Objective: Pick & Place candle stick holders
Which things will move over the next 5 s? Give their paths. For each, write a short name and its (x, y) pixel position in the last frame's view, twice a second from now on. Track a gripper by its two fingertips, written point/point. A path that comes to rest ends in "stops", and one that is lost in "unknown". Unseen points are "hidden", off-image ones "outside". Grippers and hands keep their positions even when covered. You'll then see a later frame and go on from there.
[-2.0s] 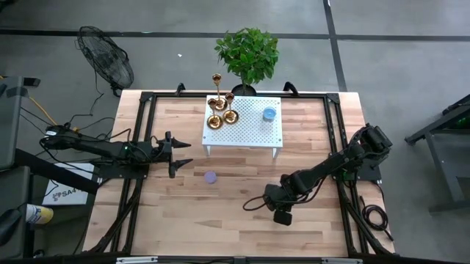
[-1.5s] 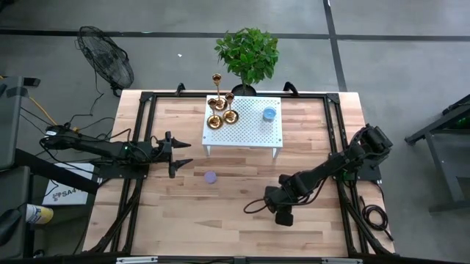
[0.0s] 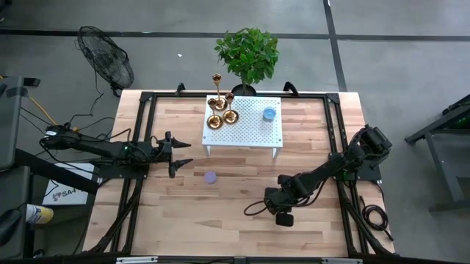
robot's right gripper: (279, 207)/(279, 205) (279, 206)/(279, 206) (279, 199)/(279, 199) (274, 174)/(274, 174) (272, 149)/(272, 149) (274, 132)/(274, 132) (276, 125)/(276, 125) stops

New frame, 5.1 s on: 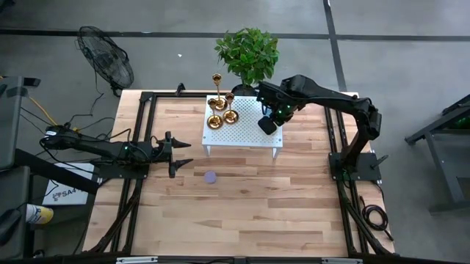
robot's right gripper: (277, 123)/(277, 123) (276, 125)/(276, 125) (276, 121)/(276, 121) (274, 120)/(274, 120) (273, 121)/(275, 119) (280, 118)/(283, 115) (293, 123)/(296, 119) (297, 138)/(299, 134) (298, 141)/(300, 138) (300, 142)/(302, 139) (299, 150)/(301, 146)

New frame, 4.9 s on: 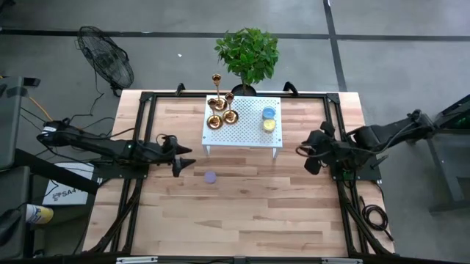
robot's left gripper: (192, 150)/(195, 160) (189, 155)/(197, 161) (194, 165)/(206, 169) (196, 172)/(208, 175) (195, 172)/(208, 174) (196, 173)/(207, 174) (199, 176)/(206, 177) (198, 175)/(206, 176) (199, 176)/(206, 177) (201, 176)/(203, 176) (206, 177)/(206, 177)
robot's right gripper: (299, 148)/(301, 144) (296, 160)/(297, 156) (297, 165)/(298, 161) (298, 169)/(299, 165) stops

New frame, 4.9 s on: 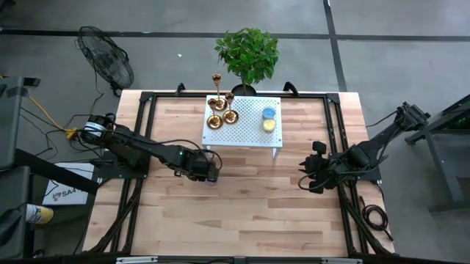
purple candle: (211, 178) (221, 175) (230, 168) (244, 158) hidden hidden hidden hidden hidden hidden (253, 147)
robot's left gripper: (204, 176)/(204, 176) (213, 175)/(213, 175) (225, 163)/(225, 163) (239, 152)/(239, 152) (241, 148)/(241, 148) (243, 140)/(243, 140) (245, 138)/(245, 138) (242, 135)/(242, 135) (242, 136)/(242, 136) stops
robot's right gripper: (298, 170)/(299, 165) (298, 170)/(299, 165) (299, 170)/(299, 166) (300, 173)/(301, 168) (301, 173)/(301, 169) (301, 173)/(301, 169) (302, 174)/(302, 169) (301, 172)/(301, 168) (286, 171)/(286, 166) (269, 164)/(270, 152) (253, 154)/(257, 142)

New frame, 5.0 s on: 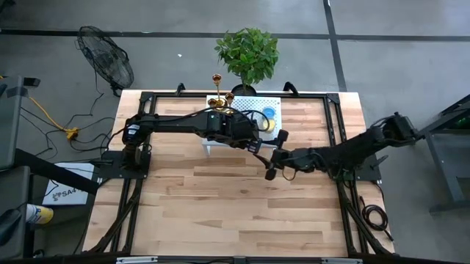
purple candle: (253, 147) (254, 148) (254, 148) (254, 149) (254, 144) (250, 139) (242, 136) (250, 131) (248, 128) stops
robot's left gripper: (244, 139)/(244, 139) (246, 140)/(246, 140) (246, 141)/(246, 141) (245, 142)/(245, 142) (237, 138)/(238, 139) (217, 140)/(218, 141) (203, 145)/(204, 146) (181, 154)/(182, 155) (175, 151)/(176, 152) stops
robot's right gripper: (253, 154)/(257, 142) (248, 153)/(252, 140) (248, 154)/(251, 142) (248, 155)/(252, 143) (248, 147)/(254, 136) (244, 143)/(251, 133) (235, 138)/(245, 131) (243, 130)/(253, 126) (241, 128)/(251, 124) stops

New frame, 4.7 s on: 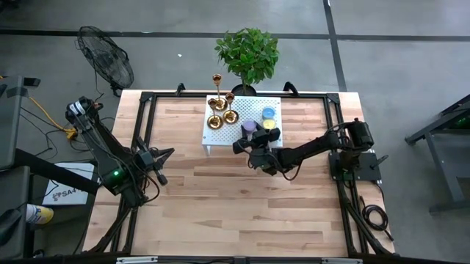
robot's left gripper: (174, 149)/(174, 149) (174, 150)/(175, 151) (175, 151)/(175, 152) (175, 151)/(175, 152) (175, 151)/(175, 152) (174, 151)/(175, 152) (174, 151)/(175, 152) (178, 157)/(178, 158) (203, 166)/(204, 167) (237, 150)/(237, 150) (245, 130)/(245, 131)
robot's right gripper: (243, 126)/(253, 122) (243, 125)/(253, 122) (243, 124)/(254, 121) (240, 126)/(253, 121) (241, 123)/(255, 119) (251, 125)/(267, 121) (251, 146)/(260, 141) (261, 152)/(261, 152) (275, 150)/(275, 150) (292, 141)/(292, 141) (296, 142)/(296, 142)

